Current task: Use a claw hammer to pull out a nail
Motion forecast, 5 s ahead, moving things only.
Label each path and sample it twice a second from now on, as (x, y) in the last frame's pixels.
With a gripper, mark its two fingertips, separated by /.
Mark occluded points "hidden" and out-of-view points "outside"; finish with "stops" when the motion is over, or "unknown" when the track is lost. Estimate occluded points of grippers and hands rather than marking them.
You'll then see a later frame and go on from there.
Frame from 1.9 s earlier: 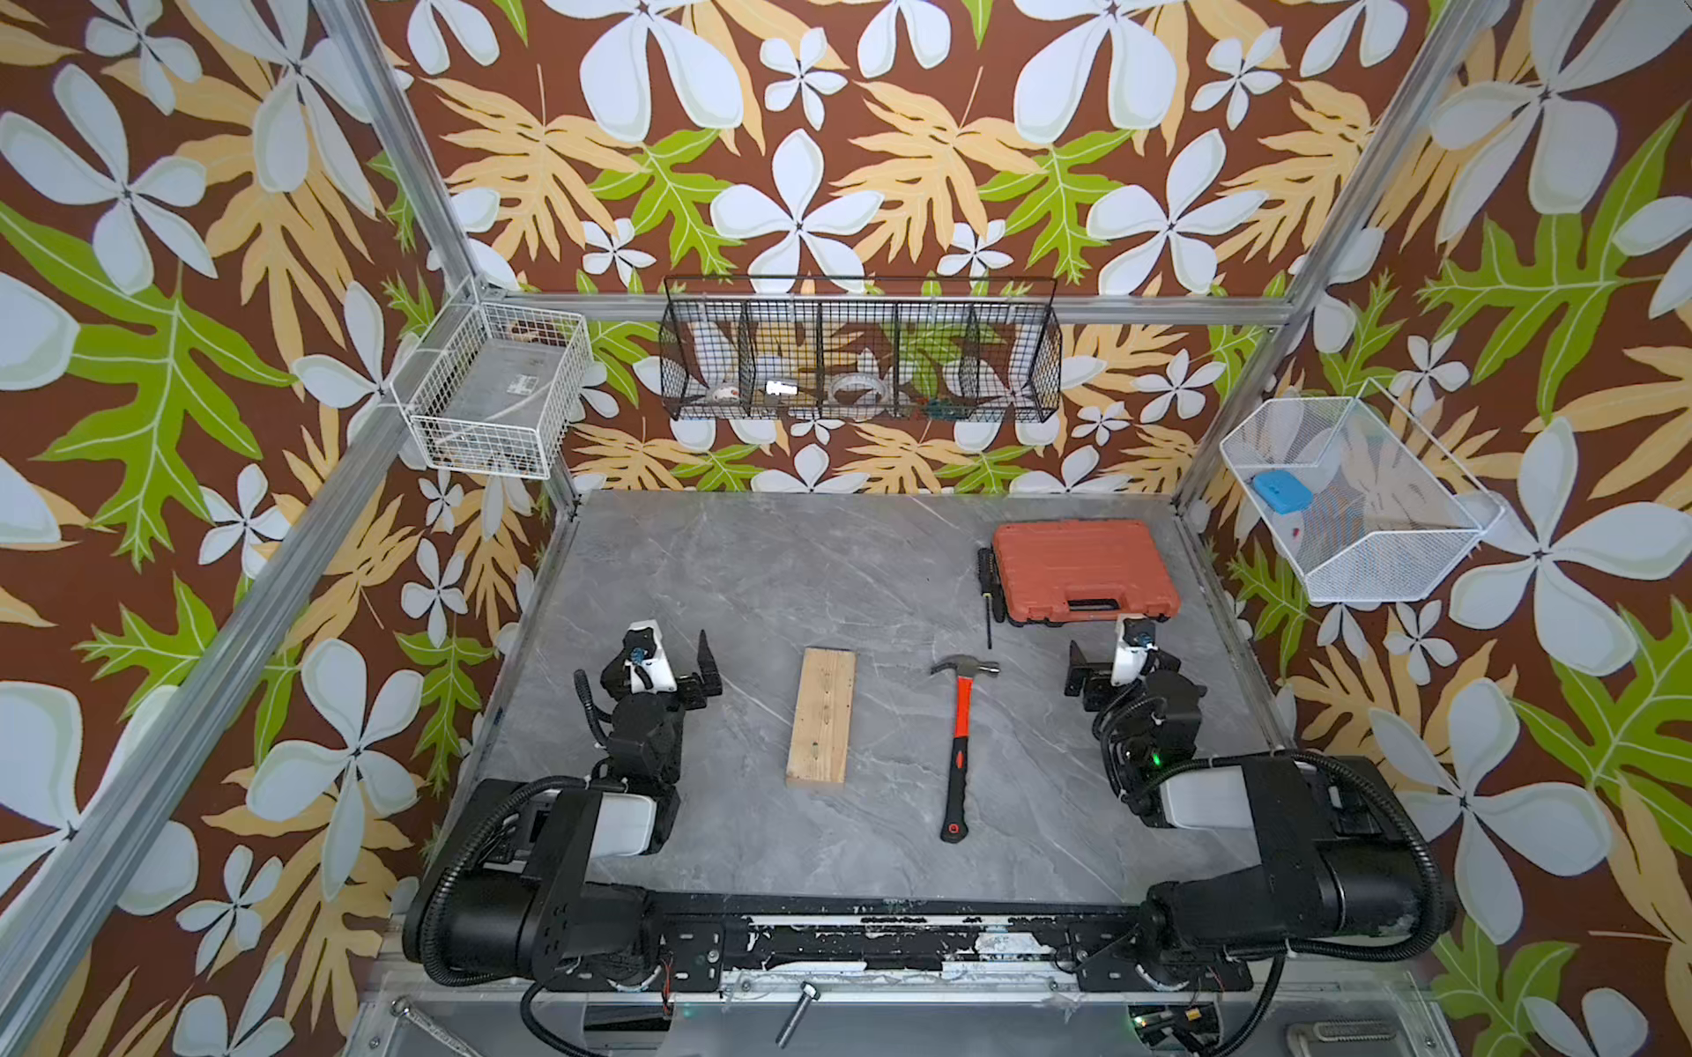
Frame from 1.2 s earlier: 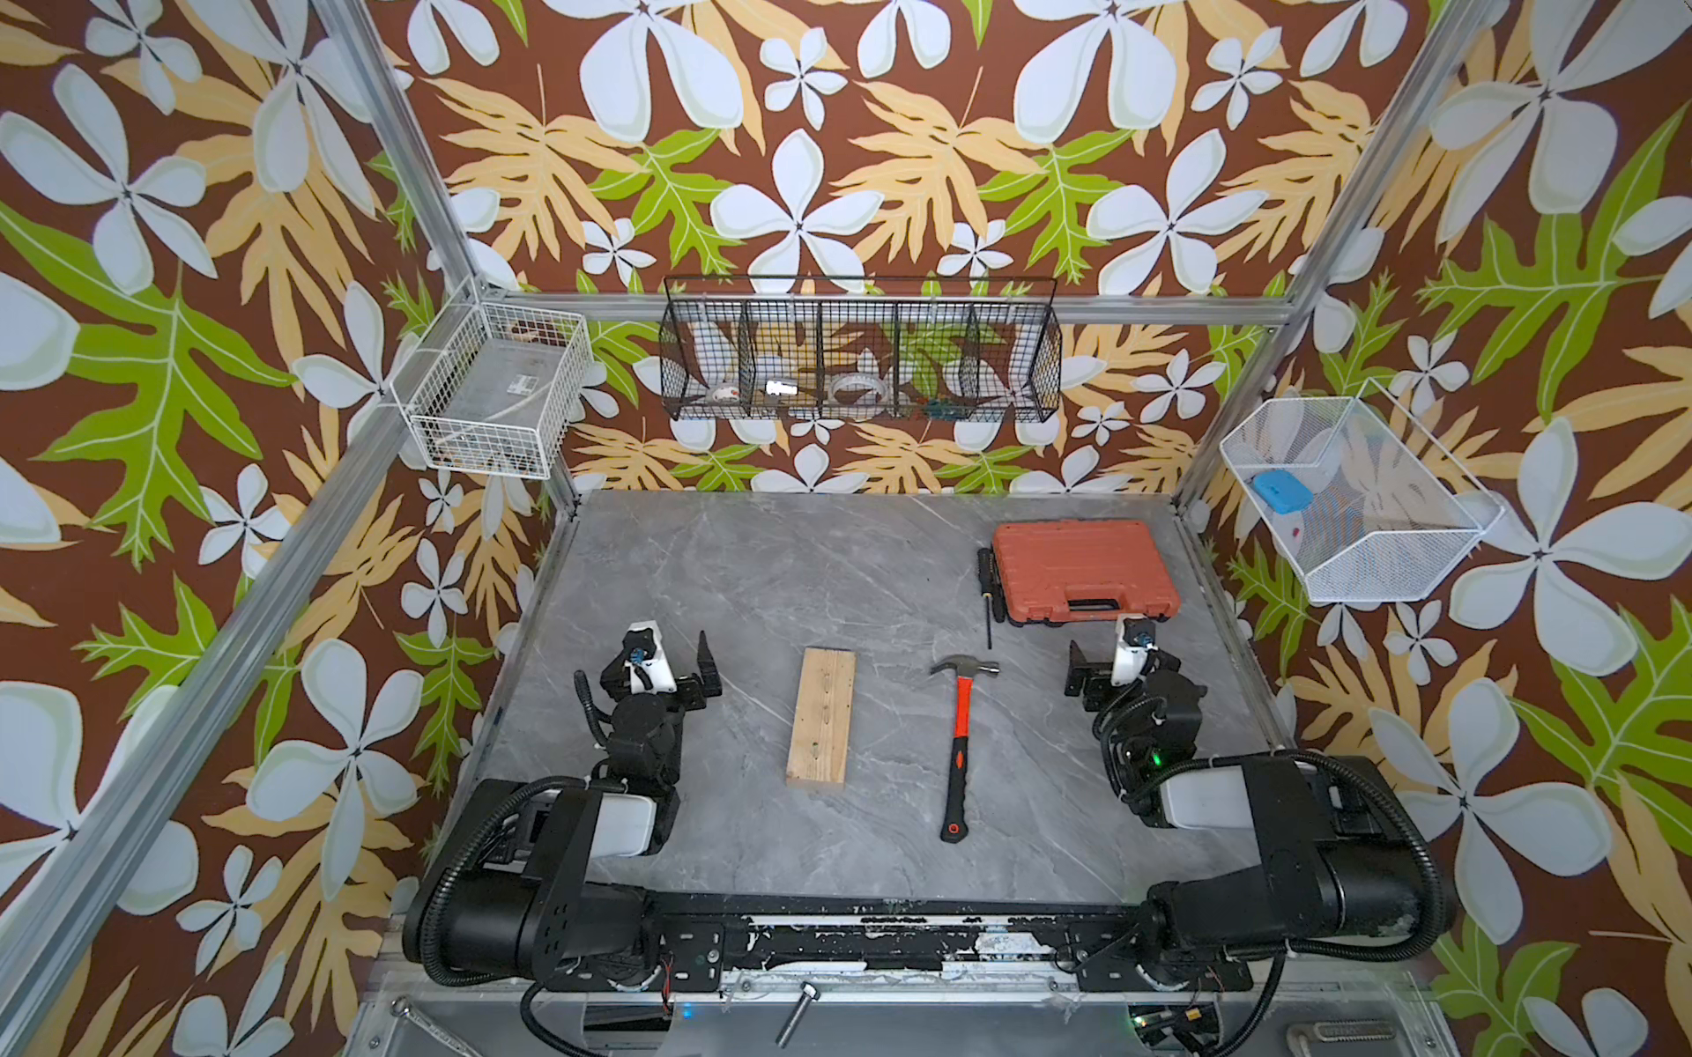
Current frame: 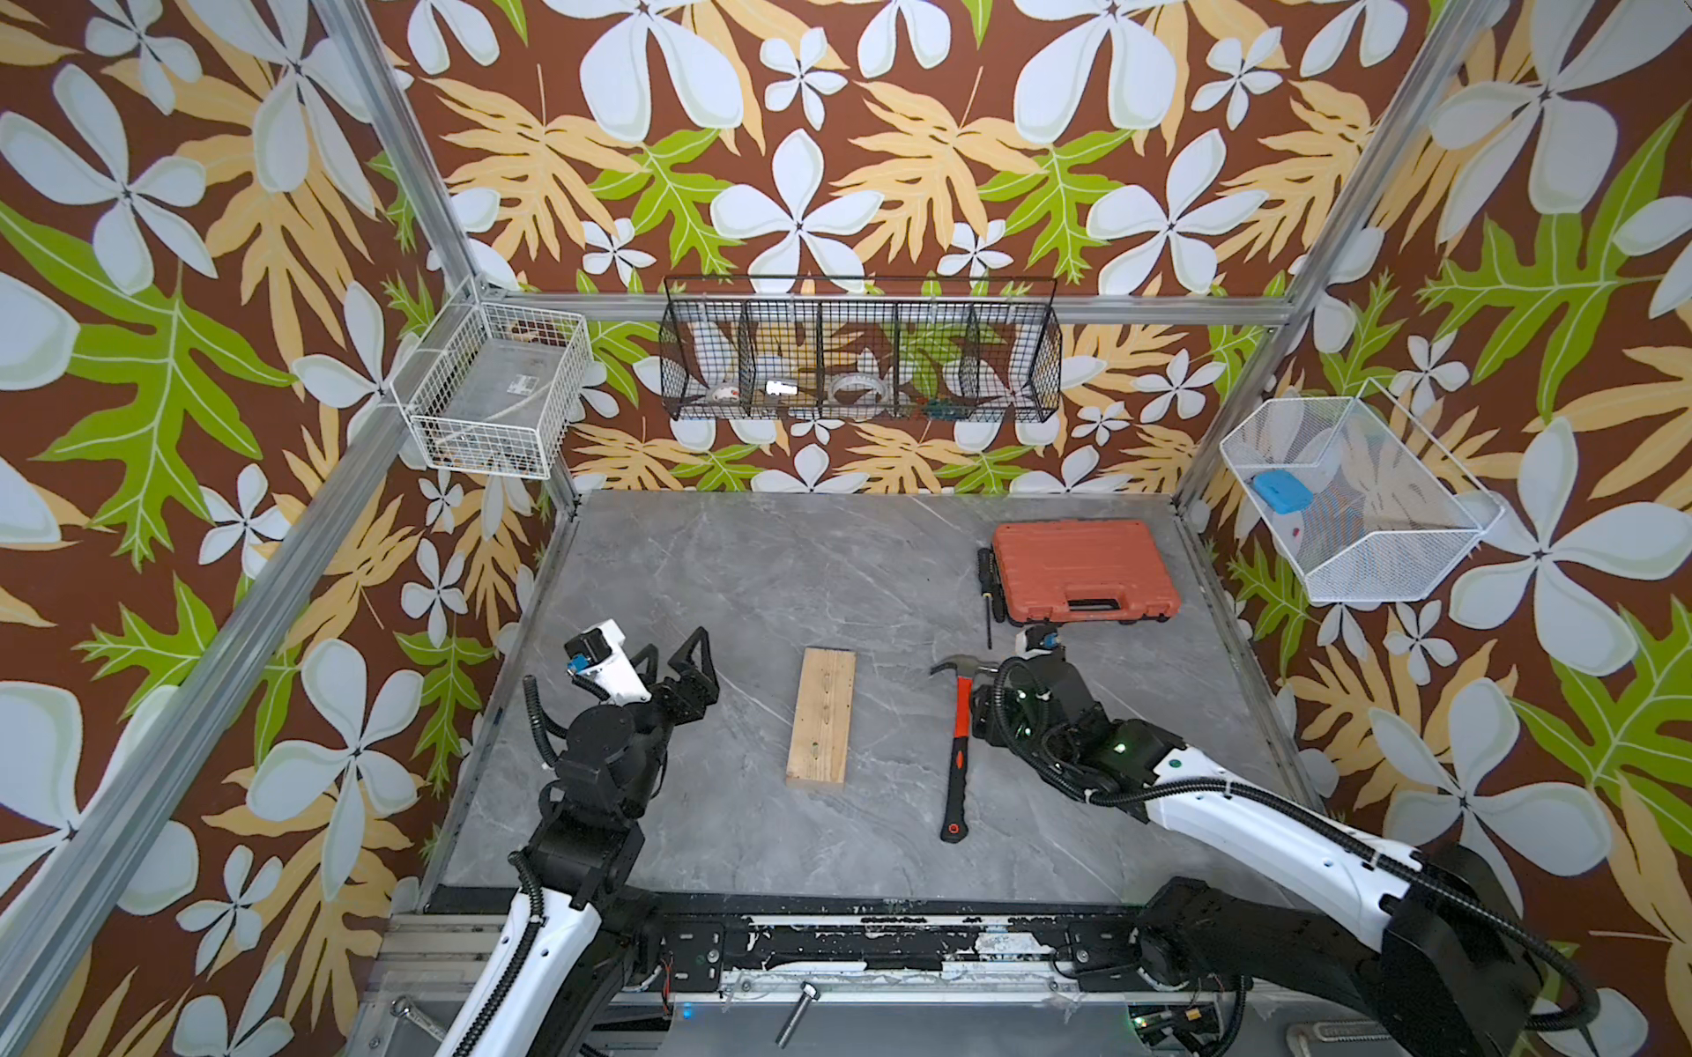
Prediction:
robot's left gripper: (657, 647)/(704, 631) (727, 682)/(772, 673) (753, 687)/(801, 679) (761, 698)/(808, 691) (768, 702)/(814, 696) (772, 702)/(817, 694) (789, 693)/(836, 687) (801, 681)/(850, 690) (855, 711)/(891, 754) (925, 735)/(939, 774) (942, 742)/(951, 775)
robot's right gripper: (972, 699)/(1018, 705) (954, 745)/(991, 752) (955, 766)/(990, 773) (957, 771)/(992, 780) (949, 777)/(983, 781) (968, 788)/(999, 789) (980, 790)/(996, 790) (978, 783)/(994, 780) stops

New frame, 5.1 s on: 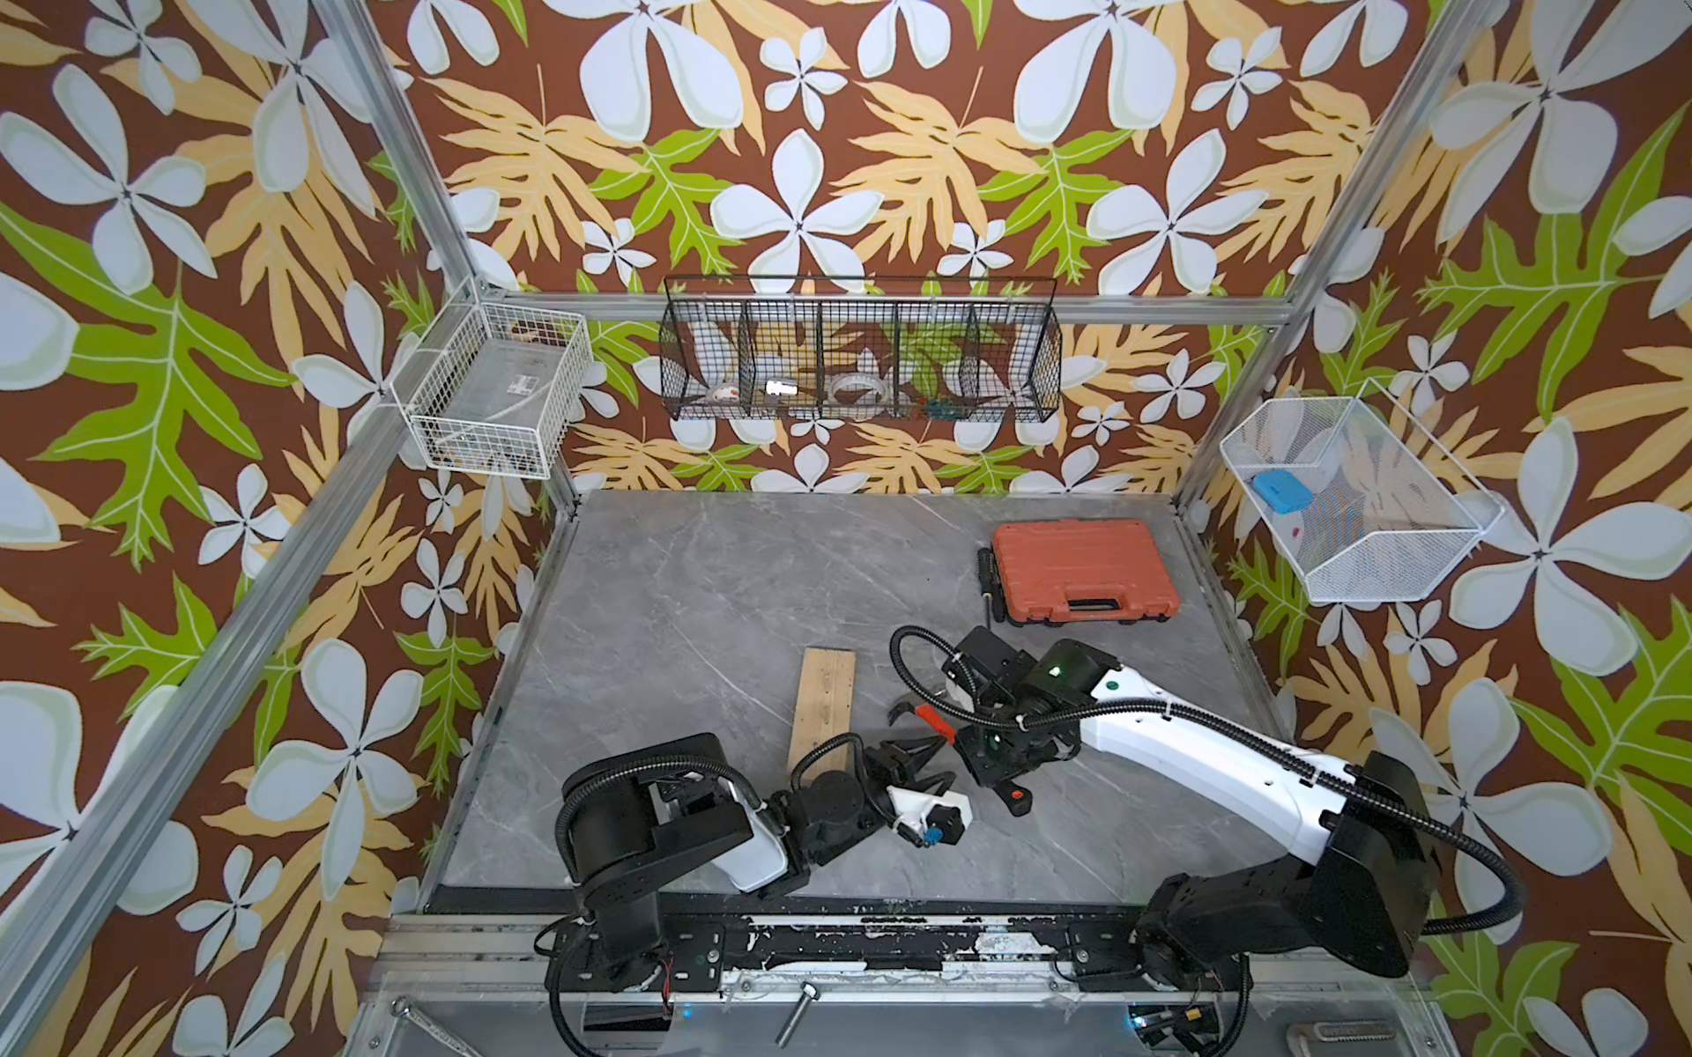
claw hammer with red and black handle: (962, 745) (957, 750) (952, 756) (947, 756) (941, 758) (928, 756) (917, 758) (928, 762) (944, 766) (959, 768) (971, 761)
robot's right gripper: (976, 774)/(990, 768) (975, 780)/(989, 773) (969, 781)/(983, 775) (945, 759)/(977, 746) (927, 676)/(976, 652) (974, 660)/(1015, 618) (972, 726)/(992, 661) (955, 771)/(958, 712) (948, 771)/(947, 737) (950, 762)/(949, 744) (955, 754)/(956, 736)

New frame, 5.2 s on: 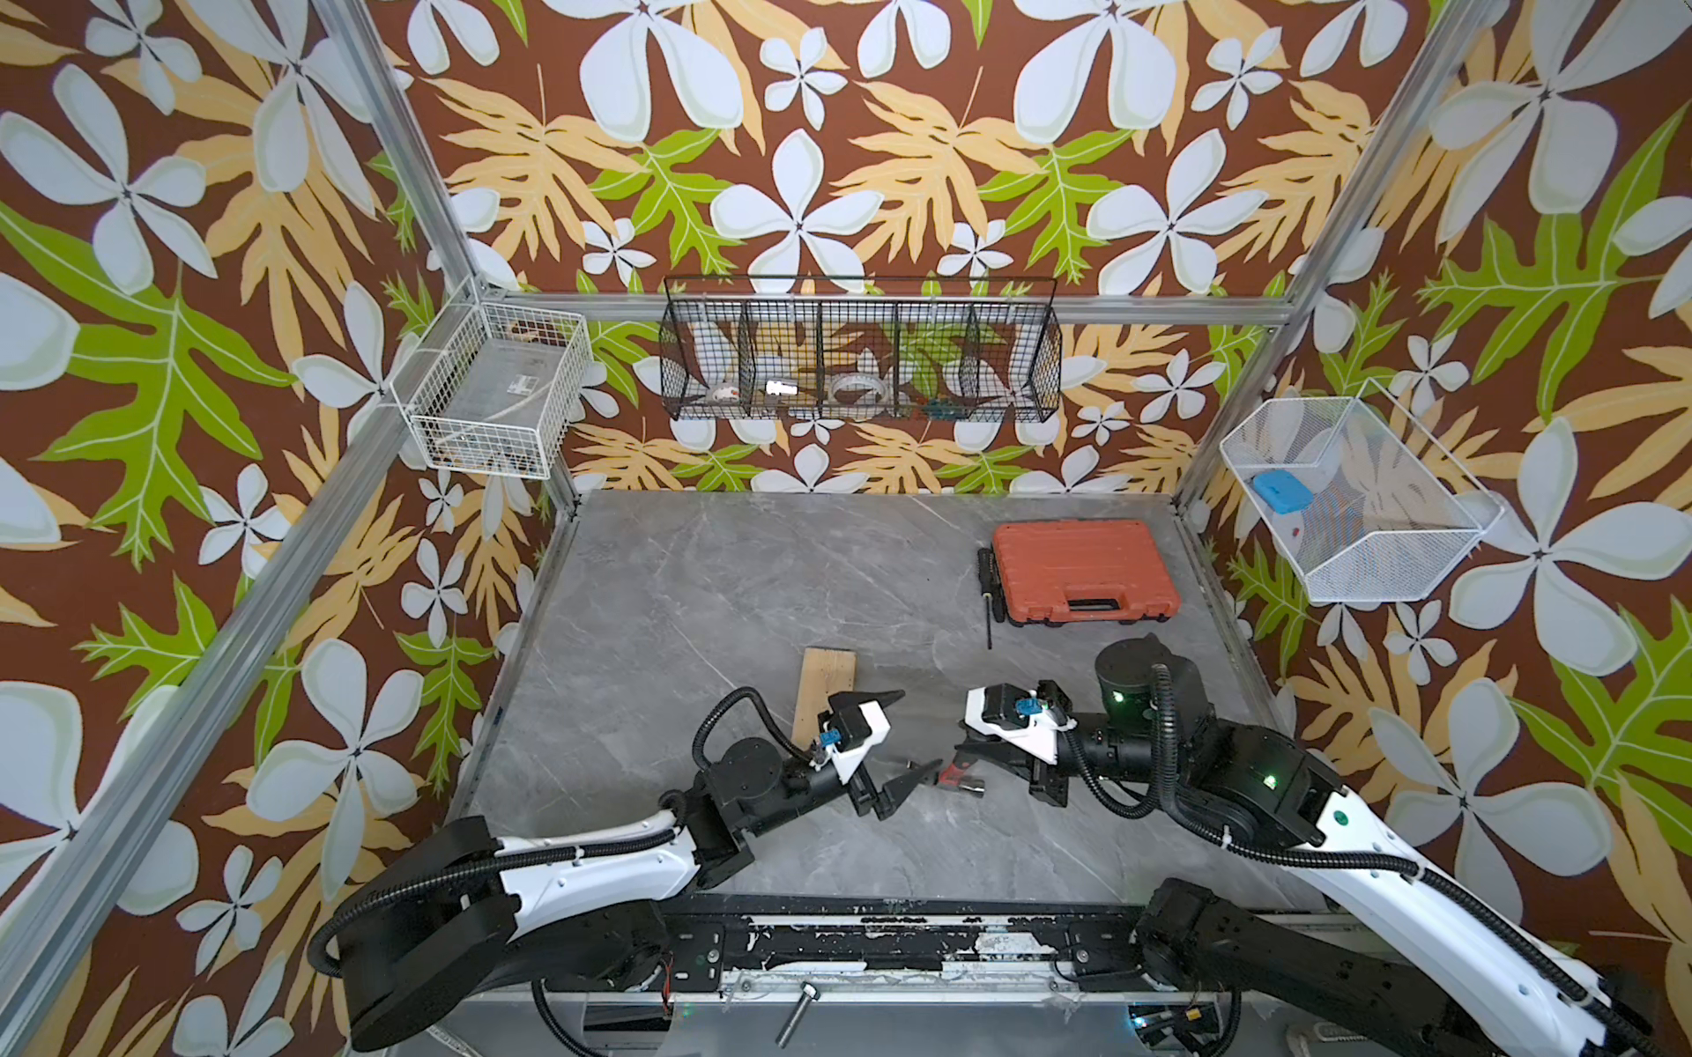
claw hammer with red and black handle: (976, 758) (981, 748) (989, 721) (994, 719) (998, 715) (1002, 713) (1006, 716) (1019, 717) (1024, 721) (1005, 731) (980, 733)
wooden block with nails: (822, 716) (822, 716) (822, 716) (822, 716) (822, 716) (822, 716) (848, 723) (865, 740) stops
robot's left gripper: (903, 693)/(939, 757) (788, 623)/(846, 626) (766, 655)/(811, 637) (809, 649)/(844, 631) (795, 643)/(834, 625) (805, 654)/(844, 638) (872, 653)/(909, 647) (916, 673)/(953, 678) (925, 696)/(962, 705) (873, 614)/(919, 619) (750, 716)/(799, 697)
robot's right gripper: (958, 747)/(960, 729) (961, 726)/(966, 709) (965, 694)/(972, 679) (971, 692)/(979, 678) (973, 690)/(981, 676) (983, 688)/(992, 674) (985, 693)/(994, 678) (1003, 692)/(1011, 677) (1011, 692)/(1019, 677) (975, 719)/(980, 702) (950, 714)/(954, 697)

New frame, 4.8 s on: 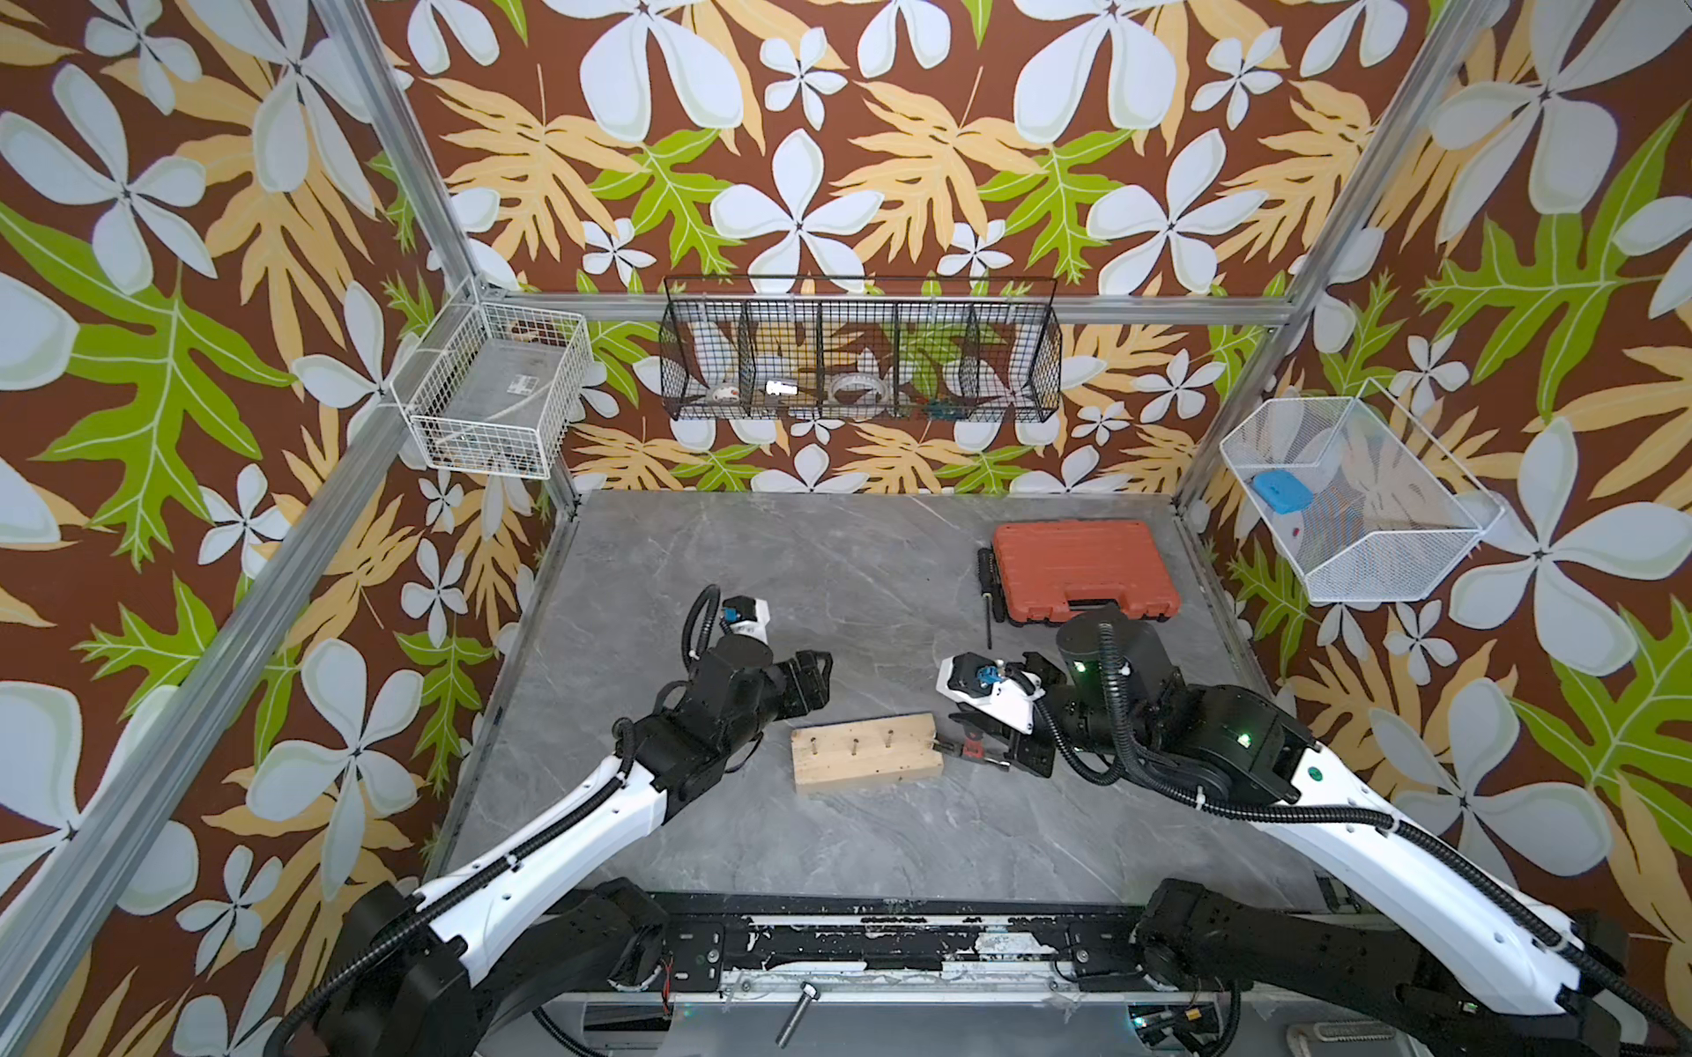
claw hammer with red and black handle: (981, 735) (980, 731) (979, 728) (975, 725) (971, 719) (969, 713) (965, 706) stops
wooden block with nails: (867, 750) (870, 749) (874, 748) (894, 738) (907, 732) stops
robot's left gripper: (781, 668)/(829, 657) (742, 756)/(787, 731) (765, 754)/(807, 728) (801, 739)/(838, 712) (801, 714)/(839, 692) (783, 725)/(826, 714) (796, 736)/(842, 732) stops
robot's right gripper: (953, 716)/(957, 699) (951, 714)/(955, 697) (949, 714)/(953, 697) (945, 713)/(949, 696) (942, 707)/(947, 690) (949, 702)/(953, 686) (933, 686)/(938, 670) (921, 679)/(925, 663) stops

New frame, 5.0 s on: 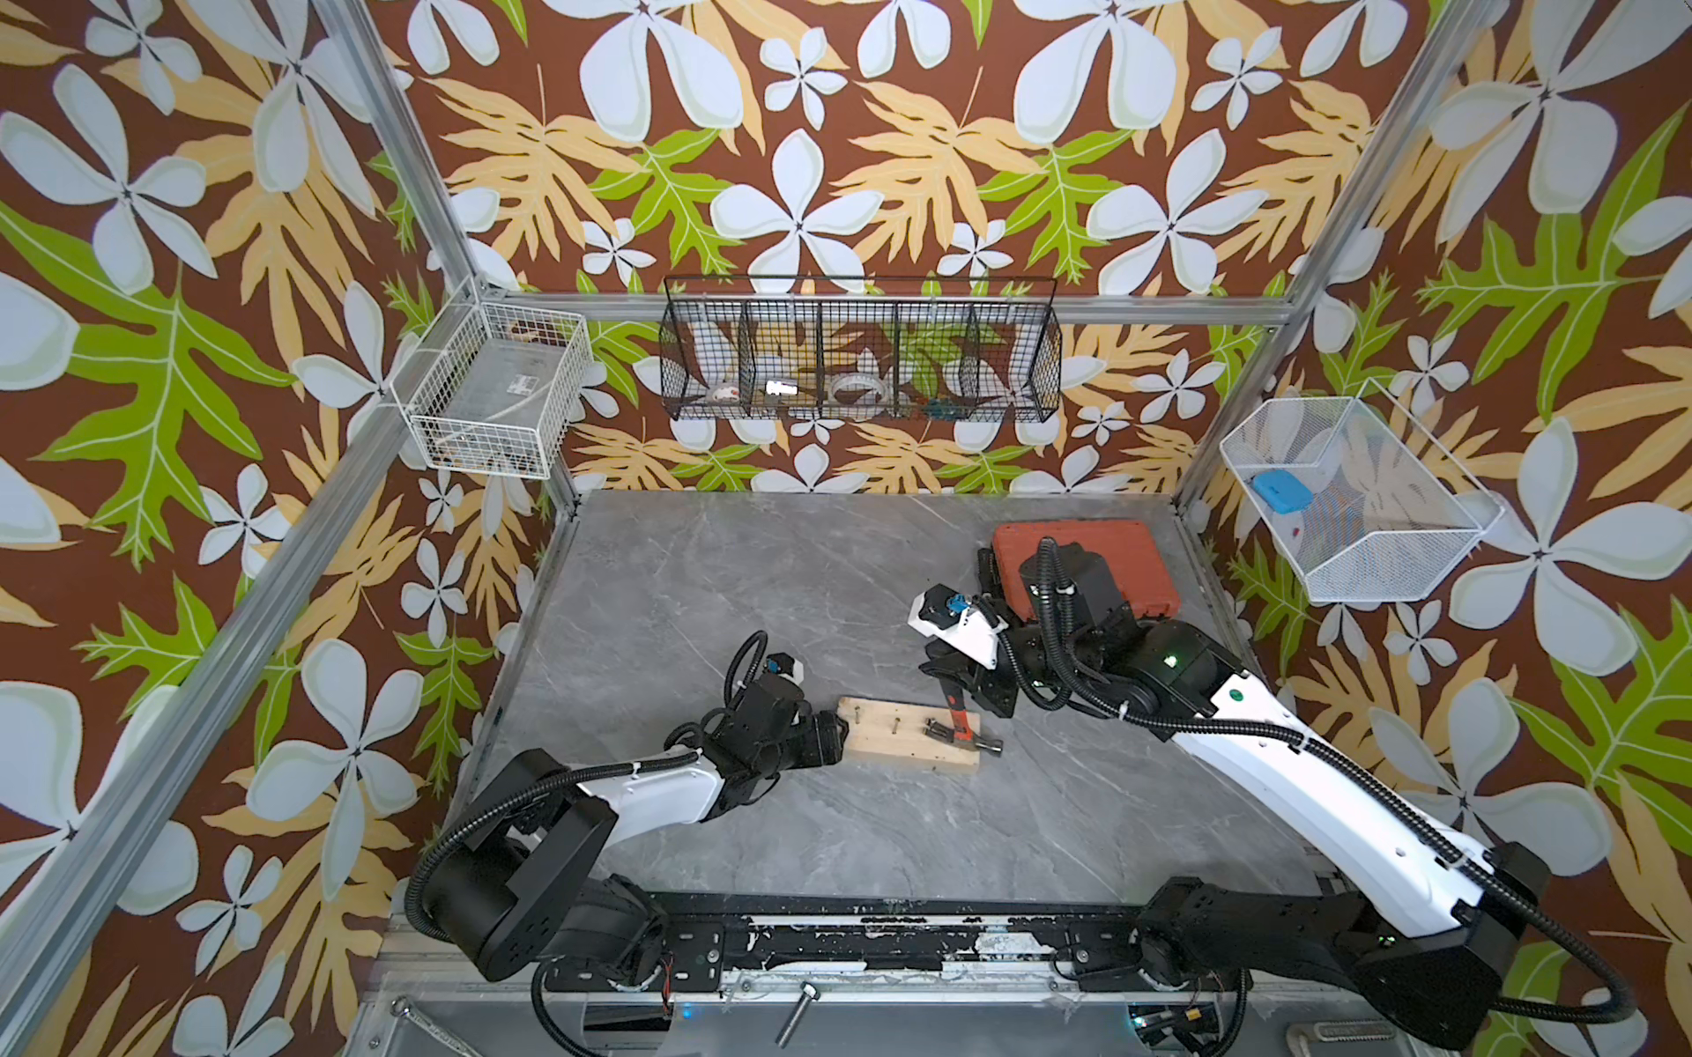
claw hammer with red and black handle: (957, 700) (960, 703) (962, 708) (970, 713) (976, 716) (974, 714) (978, 717) (986, 719) (989, 721) (991, 721) (979, 709)
robot's right gripper: (923, 668)/(928, 653) (921, 670)/(926, 655) (924, 674)/(928, 658) (934, 681)/(940, 666) (948, 683)/(953, 667) (942, 680)/(947, 664) (949, 683)/(954, 668) (965, 687)/(970, 672) (973, 691)/(978, 675) (977, 690)/(983, 675) (959, 671)/(964, 657)

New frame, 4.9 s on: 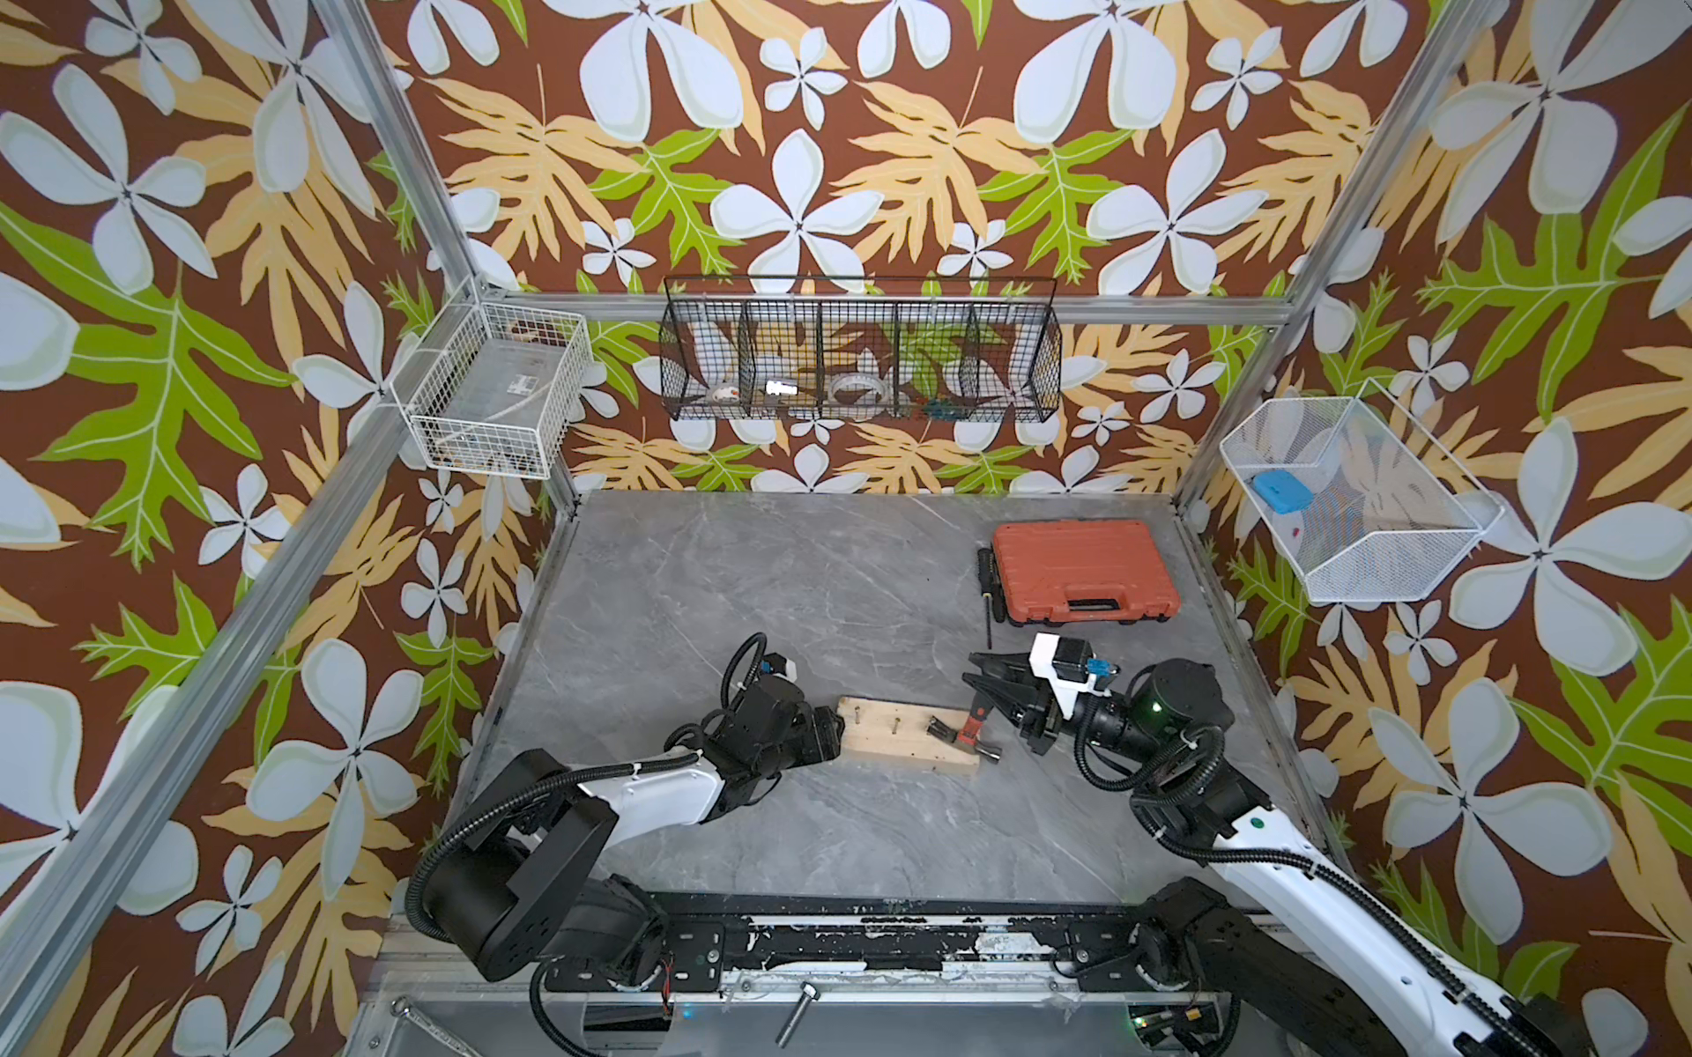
claw hammer with red and black handle: (981, 711) (970, 703) (954, 698) (944, 695) (920, 695) (918, 677) stops
wooden block with nails: (909, 732) (907, 732) (907, 732) (907, 732) (883, 732) (880, 708) (878, 690) stops
robot's left gripper: (796, 741)/(838, 733) (782, 744)/(825, 735) (764, 749)/(809, 740) (750, 754)/(797, 743) (752, 747)/(799, 738) (746, 736)/(793, 725) (764, 703)/(810, 693) (777, 673)/(820, 669) (848, 659)/(887, 685) (882, 635)/(921, 662) (897, 630)/(926, 647)
robot's right gripper: (963, 676)/(969, 661) (944, 658)/(948, 644) (908, 652)/(912, 638) (883, 641)/(887, 628) (866, 635)/(870, 622) (870, 604)/(876, 593) (874, 586)/(882, 576) stops

